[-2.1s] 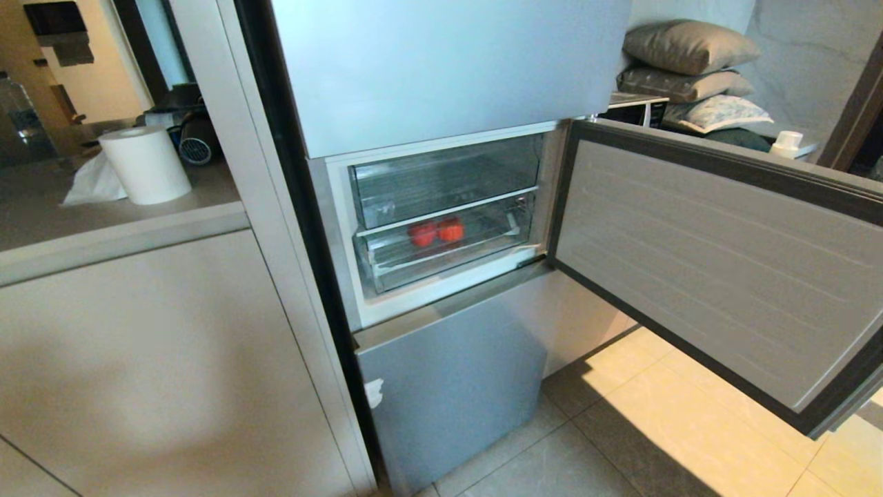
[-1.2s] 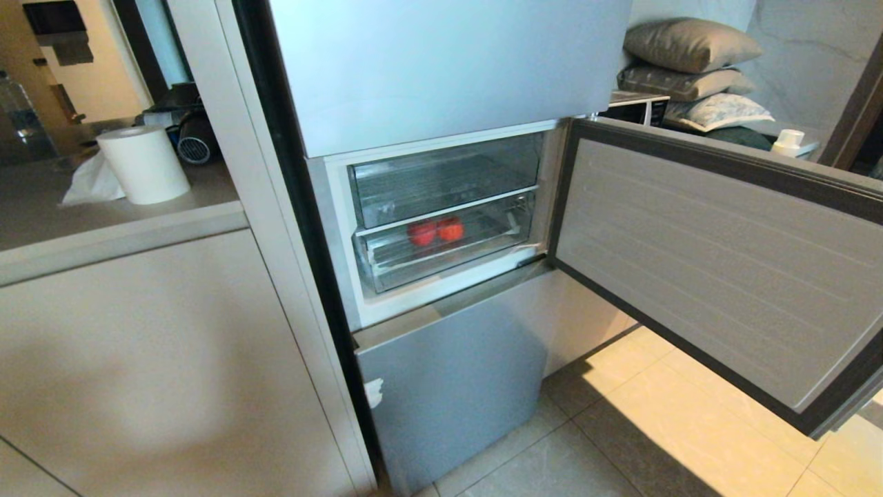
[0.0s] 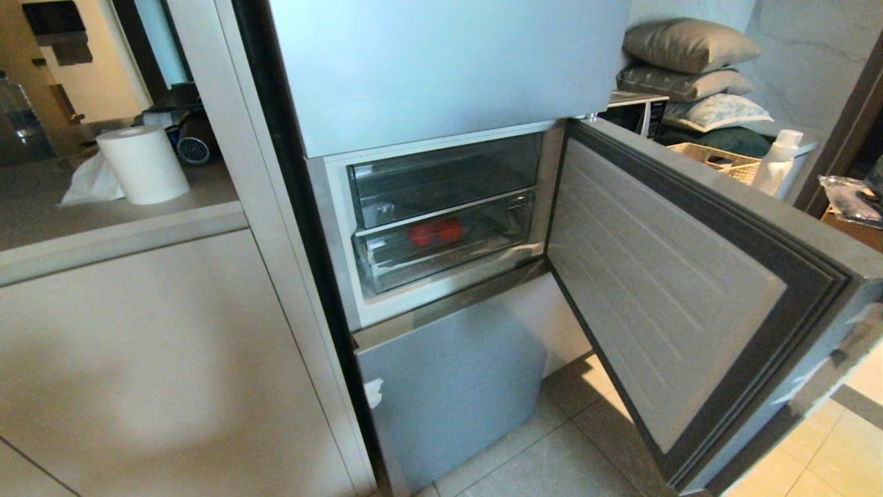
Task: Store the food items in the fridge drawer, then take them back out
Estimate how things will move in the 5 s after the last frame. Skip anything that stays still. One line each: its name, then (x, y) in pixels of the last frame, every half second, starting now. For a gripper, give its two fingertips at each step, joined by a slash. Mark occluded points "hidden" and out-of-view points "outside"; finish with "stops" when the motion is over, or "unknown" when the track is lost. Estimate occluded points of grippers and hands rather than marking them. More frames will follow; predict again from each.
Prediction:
silver fridge compartment door: (698, 284) (587, 297) (513, 273) (500, 266) (475, 249) (460, 228) stops
robot's right gripper: outside (859, 262)/(859, 263) (655, 293)/(656, 294) (521, 292)/(522, 292) (469, 252)/(470, 252) (450, 206)/(452, 206) (463, 223)/(464, 223) (602, 243)/(603, 243) (829, 371)/(831, 371) outside outside

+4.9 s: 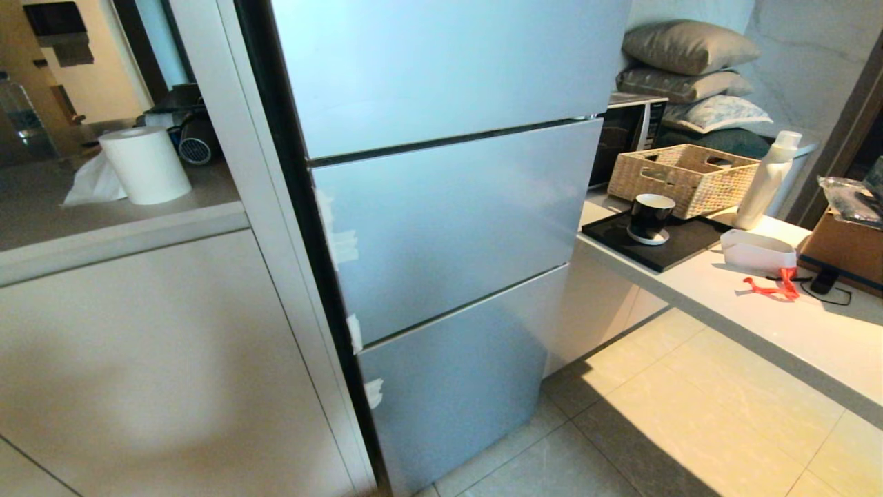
robot's left gripper: outside outside outside outside (125, 314)/(126, 312) (237, 251)/(238, 249) (278, 220)/(279, 218) (303, 215)/(304, 214) (318, 211)/(319, 210) (327, 220)/(328, 218) (333, 240)/(333, 238)

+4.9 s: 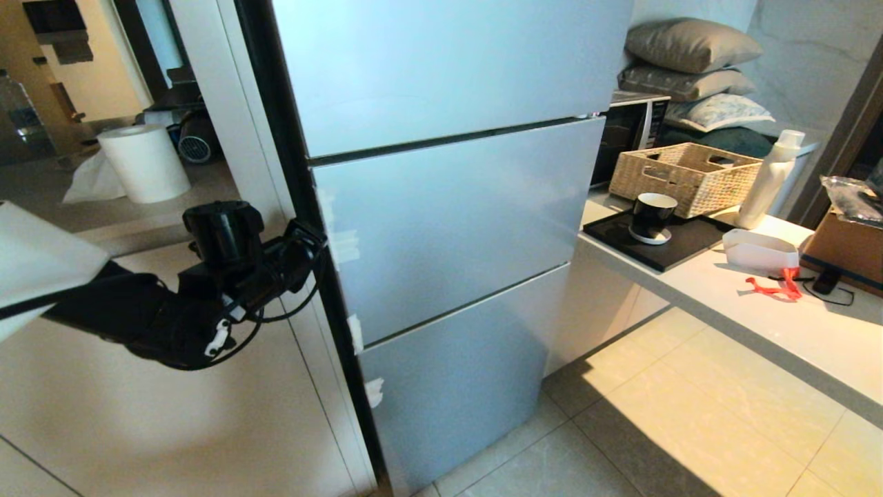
silver fridge compartment door: (458, 222) (459, 227) (458, 222) (458, 222) (458, 222) (458, 222) (459, 224) (476, 238) (555, 283) (676, 277) (725, 263)
robot's left gripper: (332, 235)/(333, 234) (328, 254)/(329, 252) (318, 248)/(319, 246) (288, 213)/(289, 211) (303, 204)/(304, 202) (314, 213)/(315, 212) (330, 225)/(330, 224) (348, 234)/(349, 232) (403, 285)/(404, 283) (334, 357)/(334, 356) (165, 458)/(166, 459)

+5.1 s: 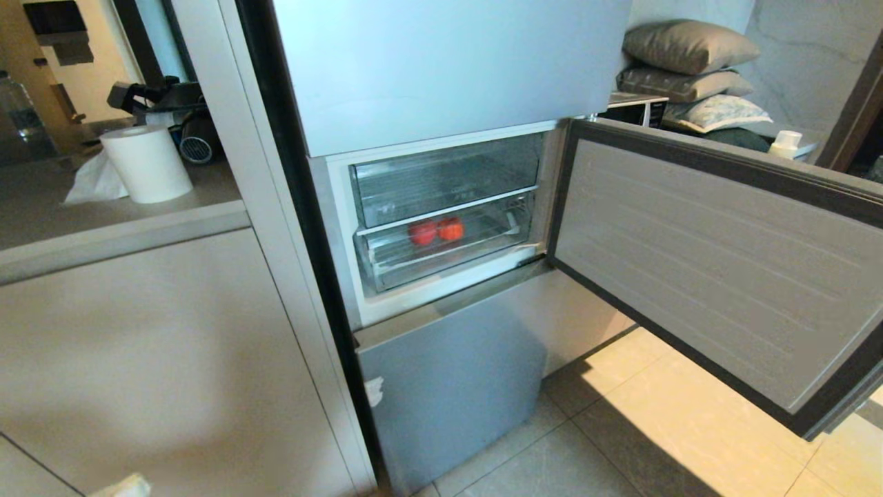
silver fridge compartment door: (727, 261) (720, 271) (713, 279) (706, 283) stops
robot's left gripper: (132, 453)/(134, 453) outside outside outside outside outside outside outside outside outside outside

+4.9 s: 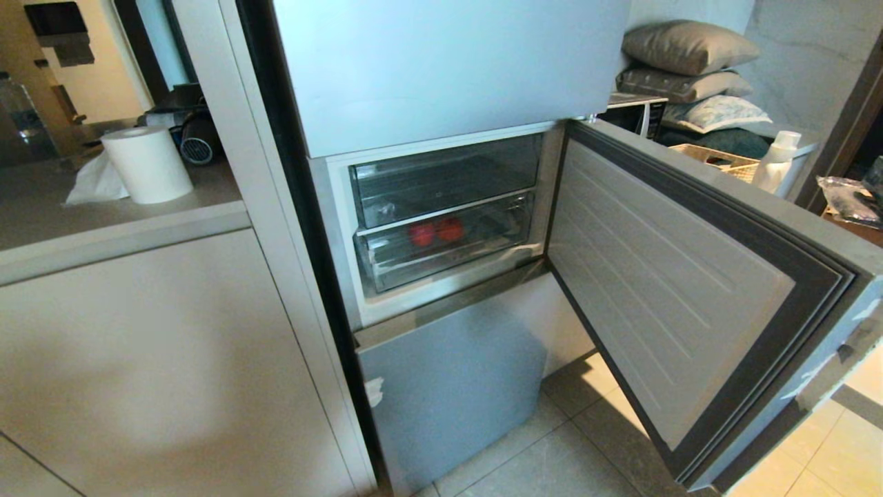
silver fridge compartment door: (701, 286) (701, 286) (701, 286) (706, 283) (717, 275) (723, 269) (726, 265) (726, 265) (731, 266) (770, 277) (843, 299)
robot's right gripper: outside outside (811, 323)/(812, 322) (808, 310)/(809, 310) (871, 312)/(873, 312) (872, 323)/(874, 324) outside outside outside stops

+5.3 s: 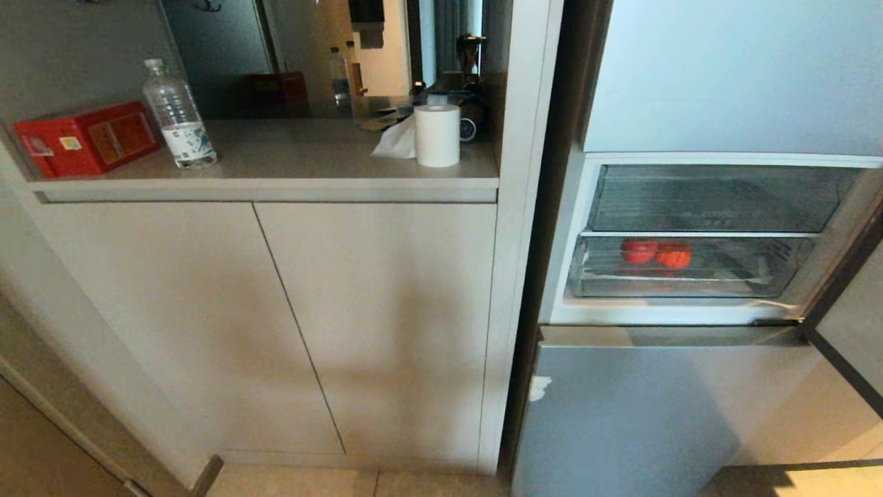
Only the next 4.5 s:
robot's right gripper: outside outside (777, 377)/(818, 377) (640, 285)/(688, 287) (599, 262)/(649, 261) (585, 266)/(635, 263) (578, 261)/(628, 259) (574, 255)/(622, 253) (570, 252)/(610, 250) (580, 253)/(581, 253)

